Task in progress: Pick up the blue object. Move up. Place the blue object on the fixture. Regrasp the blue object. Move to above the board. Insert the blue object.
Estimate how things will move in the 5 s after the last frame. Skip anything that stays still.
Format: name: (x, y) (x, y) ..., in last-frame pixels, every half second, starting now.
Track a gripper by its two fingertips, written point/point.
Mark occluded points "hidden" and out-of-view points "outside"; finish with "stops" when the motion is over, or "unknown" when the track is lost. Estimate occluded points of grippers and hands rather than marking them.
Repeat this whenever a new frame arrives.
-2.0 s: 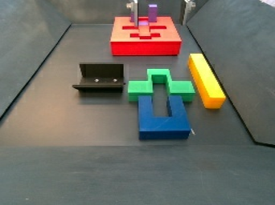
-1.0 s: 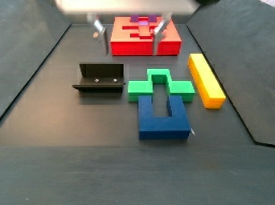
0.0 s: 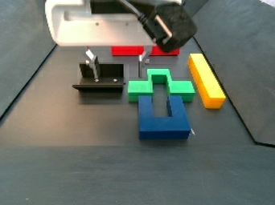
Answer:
blue U-shaped block: (163, 119) (163, 119) (163, 119) (163, 119) (163, 119) (163, 119) (156, 120) (154, 119) (154, 119) (155, 117) (157, 105)
gripper: (97, 74)/(137, 75) (102, 86)/(139, 86) (114, 97)/(149, 97) (117, 101)/(152, 101) (119, 102)/(152, 102) (120, 105)/(153, 104) (126, 105)/(147, 105) (128, 104)/(142, 104) (129, 104)/(144, 104) (129, 102)/(144, 102) (129, 88)/(145, 88)

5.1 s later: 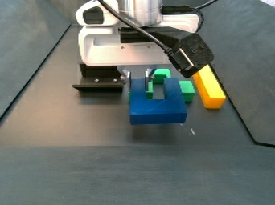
blue U-shaped block: (157, 103) (150, 96) (126, 75) (110, 54) (98, 32) (97, 32) (99, 41) (99, 48) (95, 53) (90, 60) (88, 59)
gripper: (129, 88)/(145, 88) (123, 83)/(140, 83) (100, 60)/(118, 61) (84, 33)/(101, 35) (72, 11)/(89, 13) (73, 13)/(90, 12) (74, 23)/(90, 23) (76, 29)/(91, 29) (77, 39)/(91, 41) (70, 42)/(84, 44) (67, 42)/(81, 42)

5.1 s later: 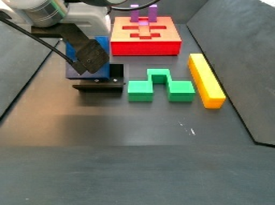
blue U-shaped block: (88, 59) (95, 63) (98, 65) (101, 68) stops
gripper: (67, 42)/(81, 43) (74, 46)/(88, 47) (79, 50)/(92, 51) (80, 51)/(94, 51) (73, 51)/(103, 52) (64, 33)/(96, 36) (47, 31)/(79, 36) (40, 27)/(71, 33) (45, 27)/(75, 30) (40, 27)/(74, 32) (55, 29)/(89, 32)

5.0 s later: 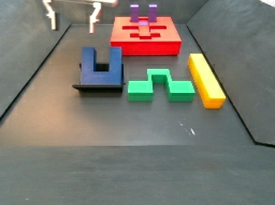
gripper: (55, 29)/(89, 32) (64, 28)/(97, 33) (64, 33)/(97, 37) (69, 37)/(101, 39) (70, 39)/(101, 40) (69, 49)/(100, 50) (71, 55)/(102, 56) (73, 57)/(103, 57) (83, 57)/(97, 57) stops

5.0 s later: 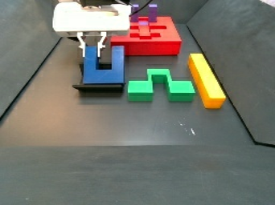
blue U-shaped block: (104, 66) (98, 28) hidden hidden hidden hidden hidden hidden hidden hidden (148, 11)
gripper: (85, 58)/(98, 57) (78, 28)/(93, 28) outside outside outside outside outside outside outside outside outside

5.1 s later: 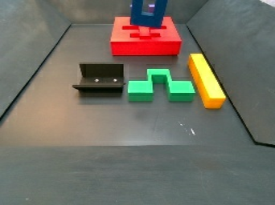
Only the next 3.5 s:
blue U-shaped block: (148, 11) (146, 15) (145, 20) (146, 22) (145, 23) (143, 23) (146, 26) (147, 27)
gripper: outside outside/(140, 1) (127, 6)/(139, 8) (129, 8)/(140, 10) (128, 9)/(140, 11) (125, 9)/(137, 10) (131, 12)/(143, 13) (129, 17)/(140, 19)

